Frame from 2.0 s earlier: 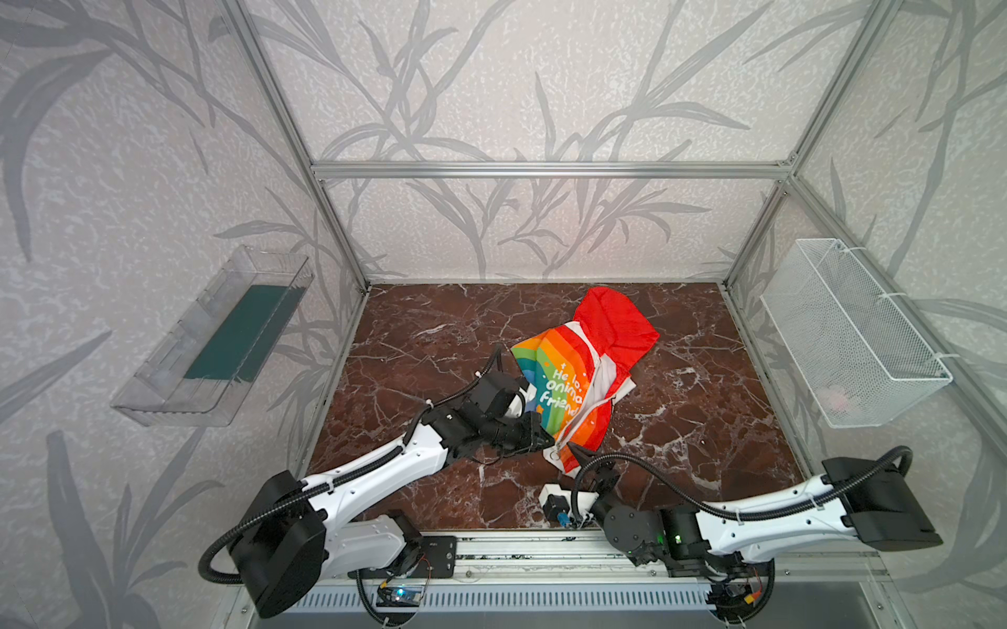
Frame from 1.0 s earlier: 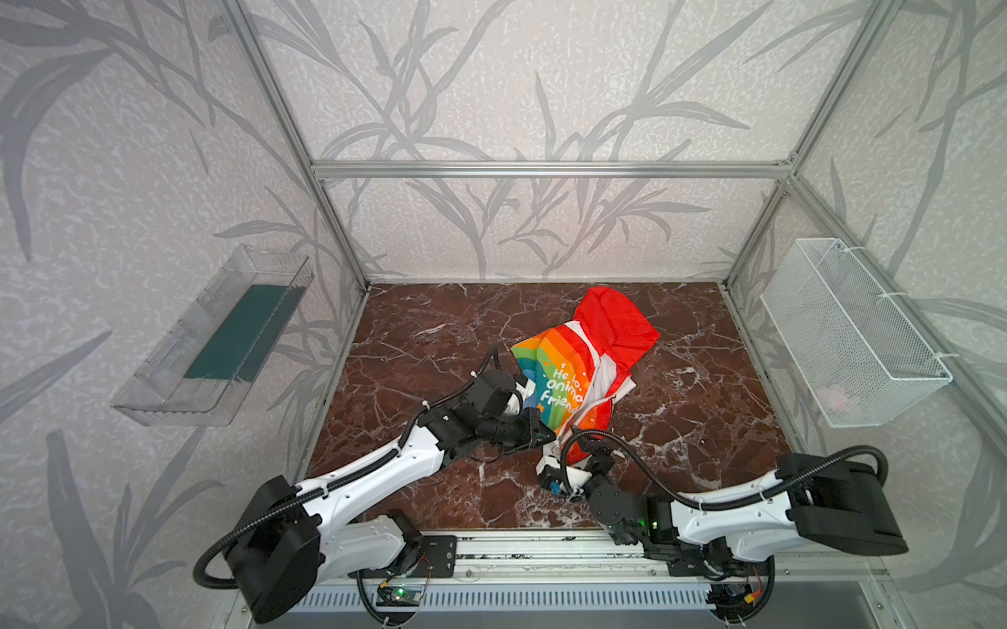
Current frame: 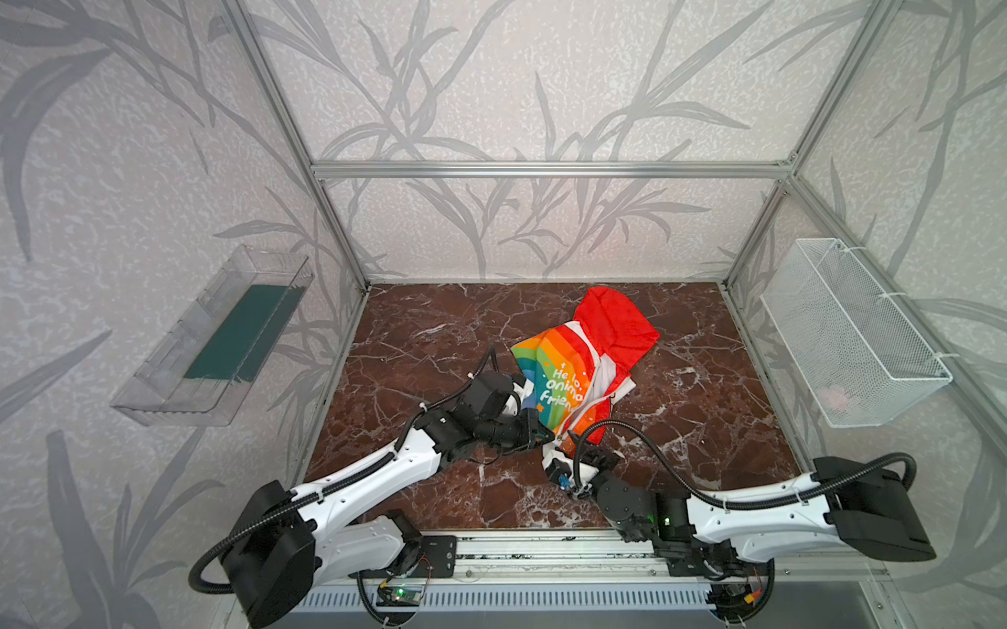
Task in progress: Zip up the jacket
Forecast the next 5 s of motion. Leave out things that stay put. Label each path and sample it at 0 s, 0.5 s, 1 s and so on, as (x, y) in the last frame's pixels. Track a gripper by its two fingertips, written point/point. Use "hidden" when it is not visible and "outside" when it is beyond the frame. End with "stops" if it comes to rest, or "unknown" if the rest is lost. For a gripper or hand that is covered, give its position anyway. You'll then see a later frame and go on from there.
left gripper: (554, 437)/(554, 432) (555, 437)/(555, 432) (550, 446)/(550, 441) (537, 458)/(537, 454) (523, 469)/(523, 465) (515, 470)/(515, 465) (508, 470)/(508, 465) stops
right gripper: (573, 436)/(598, 442) (575, 443)/(595, 439) (588, 444)/(602, 433) (571, 449)/(583, 438) (533, 458)/(543, 447) (518, 460)/(528, 446) (510, 464)/(519, 448) stops

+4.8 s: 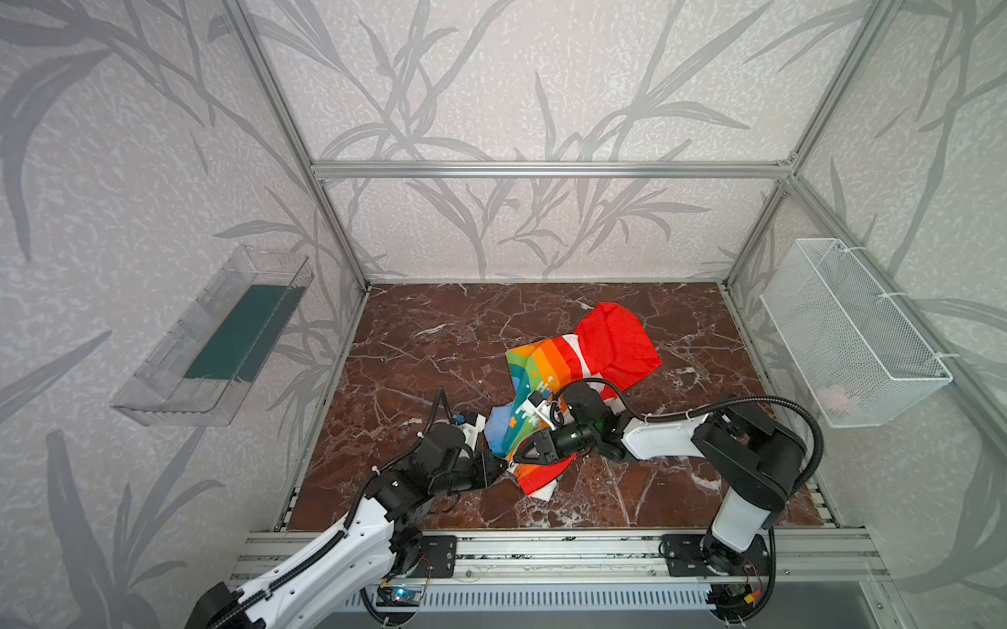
rainbow jacket with red hood: (576, 387) (576, 387) (575, 387) (574, 387) (571, 395) (568, 404) (566, 410) (574, 407) (582, 404) (584, 407) (584, 414)
left gripper: (507, 469)/(507, 464) (507, 467)/(507, 462) (507, 465)/(507, 461) (507, 464)/(507, 459) (497, 439)/(497, 434) (486, 413)/(486, 409) (480, 395)/(480, 390) (486, 405)/(486, 401) (493, 416)/(493, 411) (497, 428)/(497, 423) (491, 410)/(489, 385)
right gripper: (513, 461)/(514, 456) (514, 458)/(516, 453) (518, 454)/(520, 450) (522, 451)/(524, 447) (556, 427)/(558, 422) (590, 403)/(591, 398) (619, 387)/(620, 382) (628, 404)/(630, 399) (638, 421)/(640, 416) (637, 443)/(639, 439) (648, 432)/(651, 406)

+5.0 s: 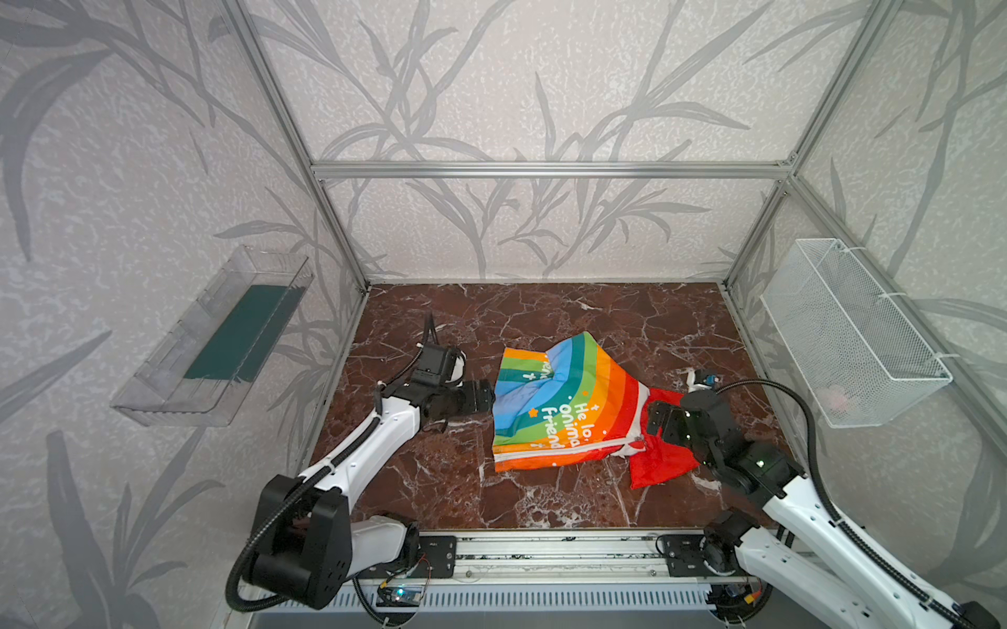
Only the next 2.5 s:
left gripper: (491, 410)/(489, 385) (450, 388)/(389, 393) (437, 382)/(378, 393) (439, 377)/(380, 390) (439, 373)/(381, 388) (434, 383)/(376, 398)
right gripper: (648, 432)/(651, 406) (648, 412)/(662, 399) (650, 398)/(664, 390) (644, 389)/(658, 381) stops

